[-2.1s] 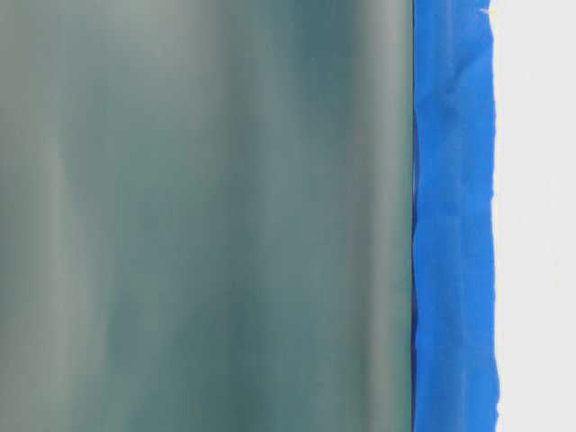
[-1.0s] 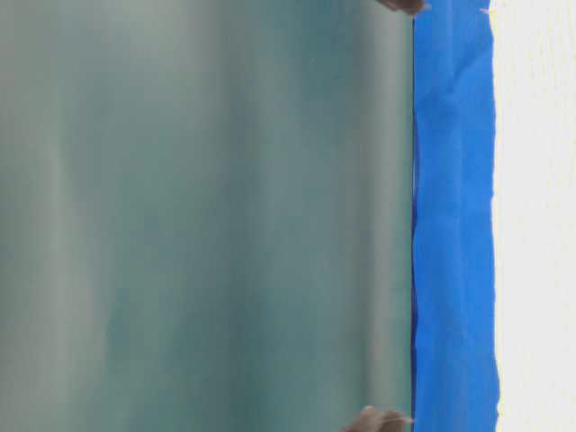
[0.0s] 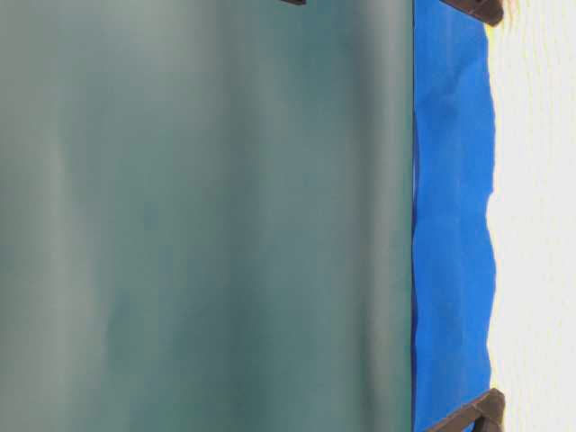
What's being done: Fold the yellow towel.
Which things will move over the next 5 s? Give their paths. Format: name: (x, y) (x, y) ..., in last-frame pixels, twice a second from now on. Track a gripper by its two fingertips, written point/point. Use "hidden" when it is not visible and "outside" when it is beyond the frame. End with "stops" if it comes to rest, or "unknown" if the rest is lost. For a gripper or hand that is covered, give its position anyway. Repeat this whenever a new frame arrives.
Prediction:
yellow striped towel: (535, 216) (529, 215) (520, 214) (511, 215) (555, 216) (565, 209) (572, 203) (572, 203) (572, 203) (572, 206) (571, 216)
left gripper: (501, 394)/(496, 391) (487, 399)/(480, 395) (464, 408)/(456, 401) (461, 426)/(449, 419) outside outside outside outside outside outside outside
right gripper: (501, 17)/(495, 24) (485, 17)/(477, 25) (459, 18)/(450, 27) outside outside outside outside outside outside outside outside

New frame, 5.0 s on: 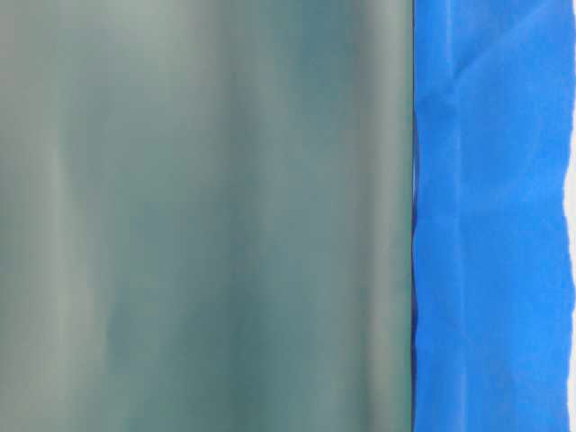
yellow striped towel: (572, 216) (556, 210) (486, 214) (471, 219) (457, 224) (442, 229) (449, 135) (461, 62) (497, 80) (526, 103) (524, 147)
left gripper: outside outside outside outside outside (373, 287)/(357, 273) (372, 132)/(355, 122) (387, 10)/(370, 4) (477, 35)/(458, 25) (546, 77)/(526, 61) (533, 190)/(504, 160)
right gripper: outside outside outside outside outside (337, 91)/(330, 97) (340, 104)/(333, 111) (347, 121)/(340, 128) (370, 153)/(364, 160) (389, 182)/(382, 188) (388, 199)/(381, 204)

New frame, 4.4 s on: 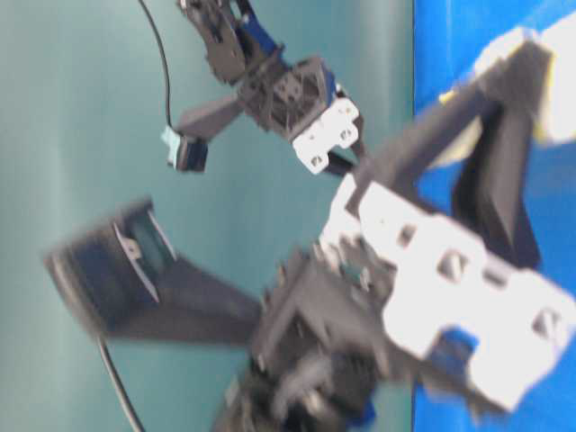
yellow striped towel: (527, 95) (524, 139) (522, 183) (520, 227) (520, 227) (520, 227) (520, 227) (520, 227) (520, 227) (516, 225) (505, 224)
left gripper: (549, 56)/(530, 42) (536, 169)/(509, 141) (523, 282)/(487, 241) (509, 395)/(465, 340) (437, 392)/(402, 351) (364, 388)/(339, 361) (357, 326)/(343, 317) (439, 279)/(430, 274) (469, 279)/(462, 272) (466, 271)/(461, 266) (437, 272)/(431, 267)
right gripper: (389, 179)/(383, 185) (388, 196)/(381, 201) (388, 212)/(380, 217) (388, 229)/(379, 233) (368, 176)/(356, 182) (347, 124)/(334, 131) (352, 131)/(340, 137) (428, 168)/(416, 174) (467, 175)/(460, 182) (466, 169)/(459, 177) (448, 167)/(441, 173)

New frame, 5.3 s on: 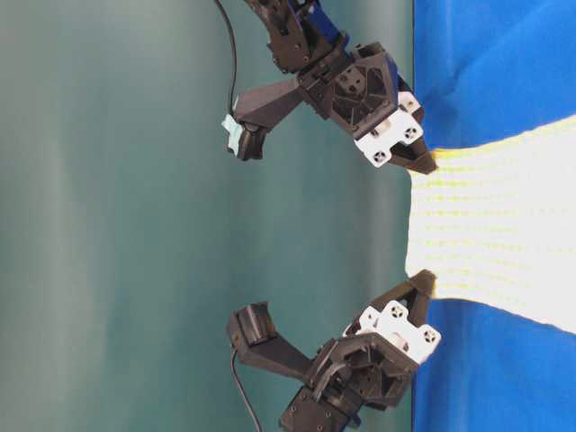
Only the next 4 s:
yellow striped towel: (500, 223) (514, 222) (531, 224) (548, 225) stops
left gripper: (434, 276)/(427, 271) (486, 292)/(477, 284) (530, 323)/(524, 318) (574, 354)/(571, 351) outside outside outside outside outside
right gripper: (436, 167)/(428, 173) (473, 146)/(465, 153) (524, 122)/(517, 129) (574, 97)/(568, 105) outside (571, 121)/(554, 138) outside outside outside

